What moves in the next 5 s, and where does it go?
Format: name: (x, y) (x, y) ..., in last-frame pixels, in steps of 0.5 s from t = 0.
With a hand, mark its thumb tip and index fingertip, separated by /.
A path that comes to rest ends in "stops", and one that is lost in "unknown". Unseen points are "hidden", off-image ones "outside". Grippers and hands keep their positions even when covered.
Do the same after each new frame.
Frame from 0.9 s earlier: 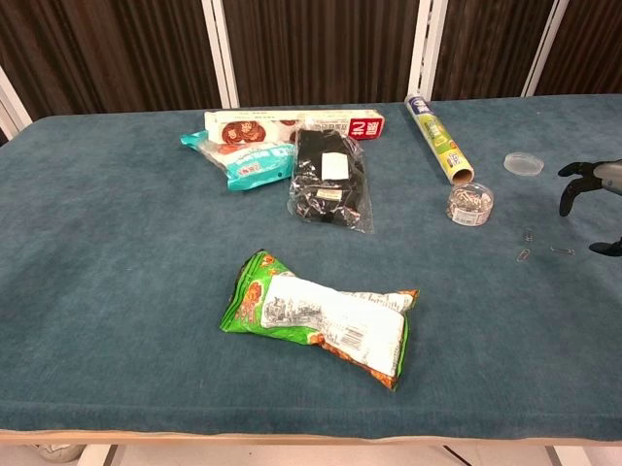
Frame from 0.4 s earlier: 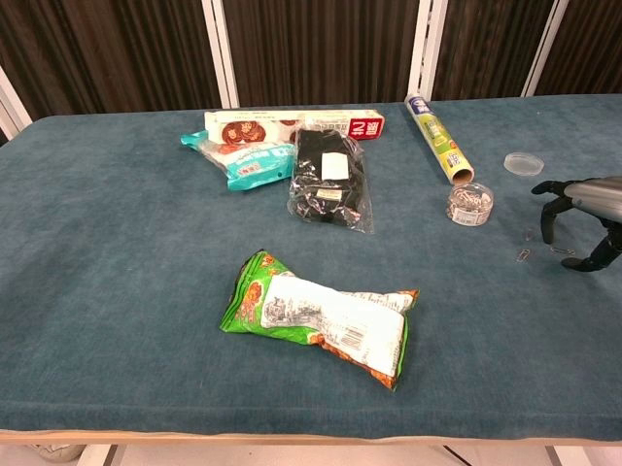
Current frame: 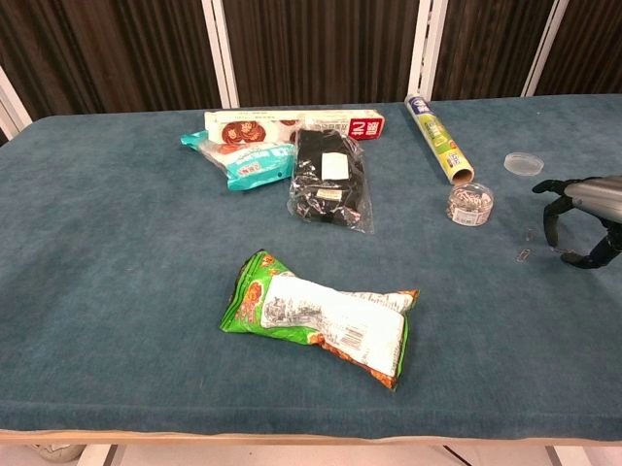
metal paper clip: (563, 250) (565, 251) (569, 244) (520, 176) (479, 188) (473, 196) stops
metal paper clip: (523, 255) (523, 255) (523, 255) (523, 255) (523, 255) (523, 255) (523, 255) (523, 255) (525, 256) (528, 257) (526, 238)
right robot hand: (562, 256)/(553, 245) (563, 256)/(560, 250) (560, 248)/(566, 243) (514, 178)/(520, 174) (481, 188)/(483, 181) (485, 193)/(479, 181) (531, 231)/(518, 216) (538, 252)/(523, 238) (530, 258)/(524, 250) (525, 261)/(528, 256) (521, 242)/(527, 237)

